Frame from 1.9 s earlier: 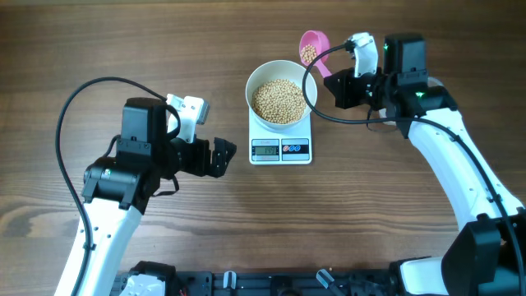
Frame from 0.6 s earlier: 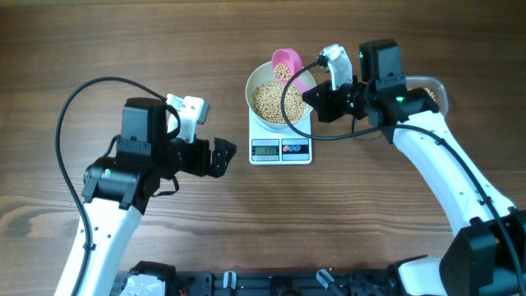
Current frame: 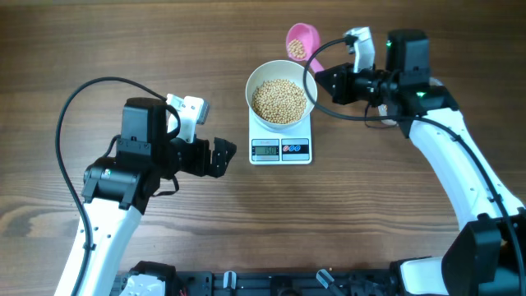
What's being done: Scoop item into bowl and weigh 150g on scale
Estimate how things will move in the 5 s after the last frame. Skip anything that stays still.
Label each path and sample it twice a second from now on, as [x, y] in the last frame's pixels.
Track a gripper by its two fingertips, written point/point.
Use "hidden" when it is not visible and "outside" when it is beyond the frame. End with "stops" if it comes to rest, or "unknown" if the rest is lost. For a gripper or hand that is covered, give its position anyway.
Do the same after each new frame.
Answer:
pink scoop: [306, 49] [306, 39] [360, 22] [404, 25] [415, 48] [427, 72] [436, 93] [430, 99] [421, 105] [411, 112] [411, 112]
robot's right gripper: [319, 75]/[319, 75] [317, 68]/[318, 68] [369, 51]/[369, 51] [402, 53]/[403, 53] [401, 71]/[401, 71] [424, 90]/[424, 91] [431, 108]/[431, 108] [424, 112]/[424, 112] [419, 106]/[425, 116] [413, 92]/[434, 122] [413, 93]/[434, 122]

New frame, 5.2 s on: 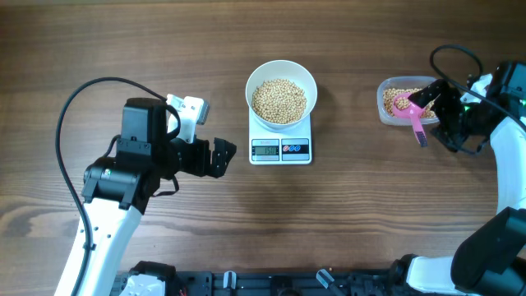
robot's right gripper: [410, 98]/[431, 129] [409, 101]/[430, 132] [410, 99]/[431, 130] [410, 99]/[431, 129] [412, 94]/[434, 124] [413, 94]/[434, 124] [413, 94]/[434, 124] [414, 87]/[442, 112] [419, 74]/[464, 84] [395, 133]/[440, 133] [382, 149]/[425, 144]

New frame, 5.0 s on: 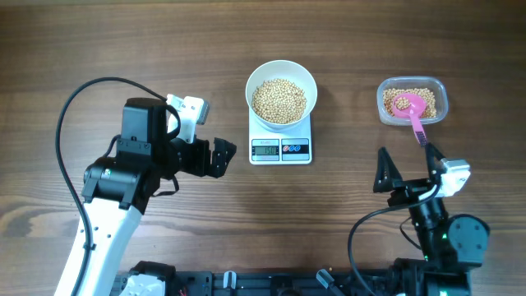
robot's left gripper: [197, 138]/[234, 149] [197, 138]/[234, 149] [197, 138]/[234, 149] [197, 138]/[234, 149] [197, 138]/[234, 149] [197, 138]/[234, 149] [197, 138]/[234, 149] [197, 138]/[234, 149] [197, 139]/[234, 150] [196, 148]/[234, 158] [182, 148]/[223, 162]

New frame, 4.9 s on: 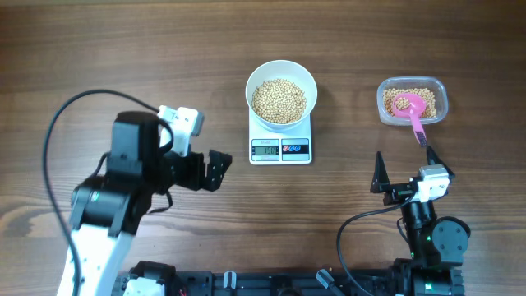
robot's left gripper: [190, 148]/[229, 160] [155, 159]/[201, 171] [146, 168]/[193, 176] [143, 164]/[188, 167] [138, 158]/[184, 159] stops

